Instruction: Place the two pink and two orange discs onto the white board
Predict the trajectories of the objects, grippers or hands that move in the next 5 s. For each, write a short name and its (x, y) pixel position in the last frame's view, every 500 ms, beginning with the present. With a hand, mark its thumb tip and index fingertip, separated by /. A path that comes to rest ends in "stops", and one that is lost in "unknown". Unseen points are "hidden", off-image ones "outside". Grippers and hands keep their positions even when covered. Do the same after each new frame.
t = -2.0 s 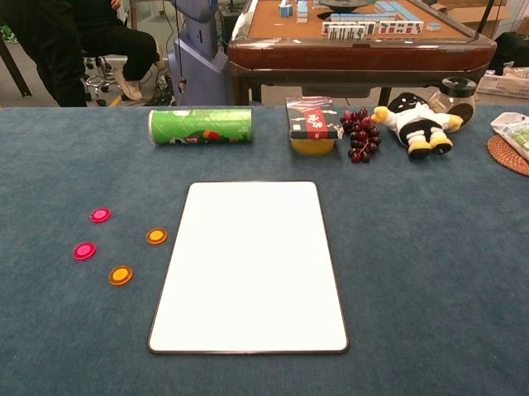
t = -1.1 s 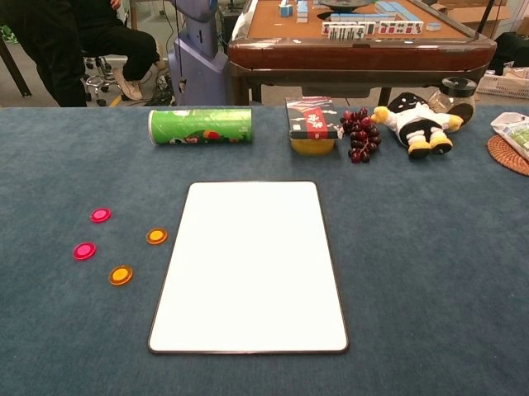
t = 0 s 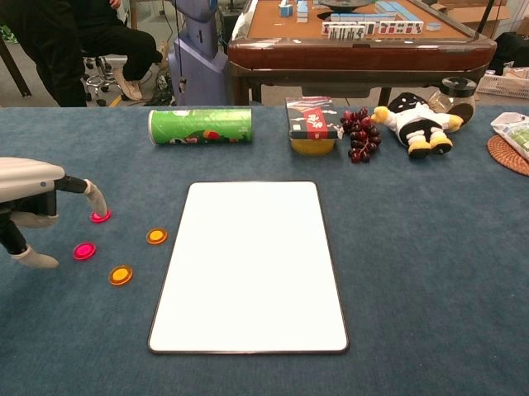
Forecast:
pink disc: (84, 251) (84, 251) (84, 251) (84, 251) (84, 251) (84, 251) (86, 249) (88, 248) (94, 241) (128, 221) (162, 232)
robot hand: (57, 264)/(103, 215) (61, 263)/(98, 222) (69, 259)/(95, 229) (71, 259)/(93, 233) (74, 261)/(94, 237) (74, 262)/(91, 239) (76, 258)/(91, 239) (79, 256)/(93, 239) (84, 248)/(100, 232) (118, 229)/(133, 212) (151, 241)/(169, 221)

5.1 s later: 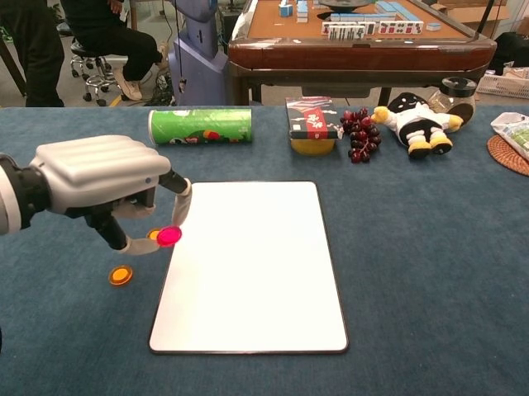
pink disc: (169, 236) (178, 265) (185, 289) (193, 298) stops
robot hand: (158, 245)/(176, 224) (166, 273)/(186, 253) (173, 297)/(194, 276) (171, 295)/(214, 259) (133, 244)/(164, 214) (94, 213)/(117, 192) (93, 215)/(112, 197) (93, 219)/(111, 201) (93, 222)/(109, 205) (92, 224)/(106, 207) (94, 223)/(106, 208)

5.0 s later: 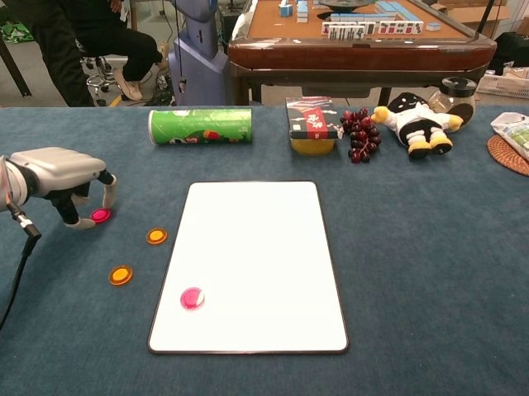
pink disc: (100, 215) (101, 214) (121, 213) (163, 228) (185, 245) (188, 251) (190, 258) (192, 263) stops
robot hand: (94, 223)/(106, 208) (96, 221)/(107, 205) (116, 221)/(127, 205) (156, 237)/(172, 219) (178, 256)/(195, 236) (181, 261)/(198, 243) (182, 266)/(202, 245) (178, 267)/(206, 242) (148, 264)/(177, 240) (127, 278)/(156, 254) (120, 287)/(145, 265)

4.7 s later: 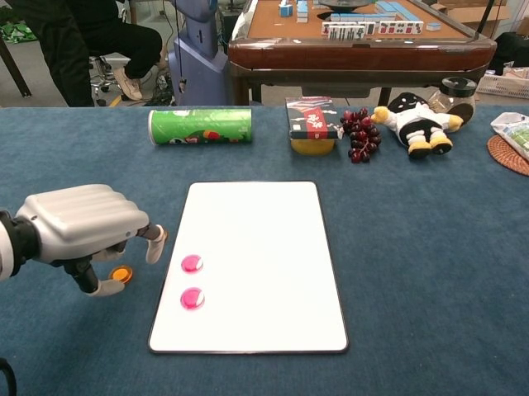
orange disc: (121, 275) (121, 275) (121, 275) (121, 274) (122, 274) (129, 258) (153, 225) (188, 206) (222, 202) (244, 216) (251, 225)
robot hand: (123, 285)/(151, 262) (118, 288)/(142, 267) (114, 286)/(135, 267) (111, 283)/(129, 265) (111, 283)/(128, 264) (118, 267)/(133, 248) (144, 233)/(156, 215) (180, 215)/(191, 198) (214, 211)/(224, 194) (235, 212)/(249, 192) (231, 214)/(252, 187)

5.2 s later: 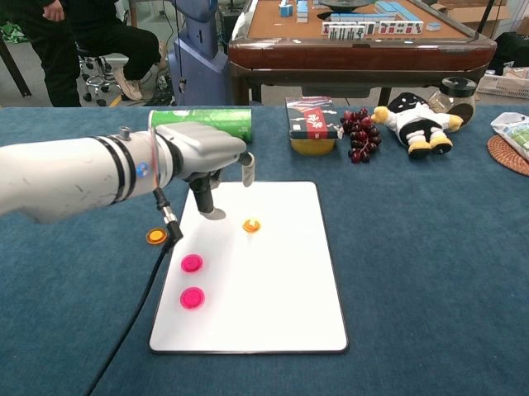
orange disc: (156, 236) (156, 236) (156, 236) (156, 236) (156, 236) (156, 236) (156, 236) (156, 236) (157, 237) (161, 233) (182, 228)
robot hand: (225, 215)/(247, 186) (174, 232)/(197, 207) (153, 242)/(173, 219) (156, 246)/(175, 224) (155, 246)/(172, 225) (152, 246)/(168, 226) (149, 246)/(163, 227) (150, 245)/(162, 228) (150, 245)/(161, 229) (155, 243)/(165, 225) (175, 239)/(186, 220)

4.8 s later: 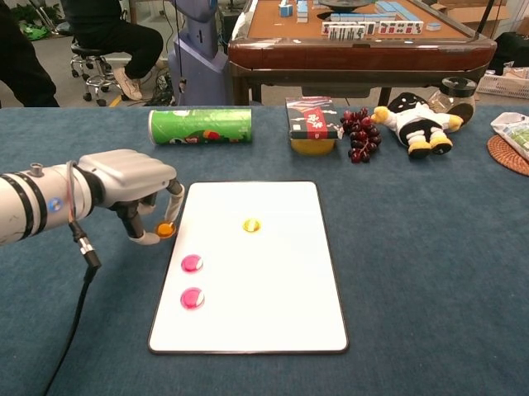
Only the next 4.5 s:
orange disc: (165, 229) (208, 227) (236, 232) (248, 237) (255, 237) (258, 241) (259, 247) stops
robot hand: (159, 239)/(169, 221) (201, 237)/(212, 218) (229, 242)/(240, 222) (242, 247)/(252, 228) (249, 247)/(258, 228) (246, 243)/(263, 215) (220, 229)/(247, 191) (90, 206)/(127, 154) outside outside

